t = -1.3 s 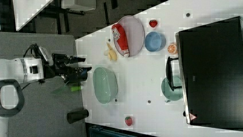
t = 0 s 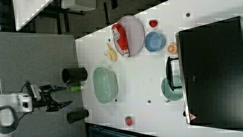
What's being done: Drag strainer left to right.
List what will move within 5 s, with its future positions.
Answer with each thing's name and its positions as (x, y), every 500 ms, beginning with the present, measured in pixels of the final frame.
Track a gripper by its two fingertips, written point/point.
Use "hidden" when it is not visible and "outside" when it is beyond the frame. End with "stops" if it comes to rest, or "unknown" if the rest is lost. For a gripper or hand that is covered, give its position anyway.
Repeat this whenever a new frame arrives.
green oval strainer: (105, 85) (105, 85) (105, 85) (105, 85) (106, 85) (106, 85) (107, 84) (113, 83) (120, 82) (127, 81) (134, 81)
black robot gripper: (67, 88)/(73, 101) (80, 88)/(84, 101) (94, 84)/(96, 97) (106, 78)/(107, 91) (107, 76)/(109, 90) (108, 75)/(110, 90) (110, 75)/(112, 91) (116, 73)/(118, 89) (124, 72)/(125, 88) (131, 71)/(132, 88) (138, 68)/(140, 85)

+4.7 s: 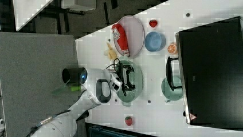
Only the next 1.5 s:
green oval strainer: (129, 81) (137, 81) (145, 80) (147, 81)
black robot gripper: (134, 70)/(135, 87) (142, 68)/(144, 86) (153, 68)/(153, 87) (157, 70)/(157, 88)

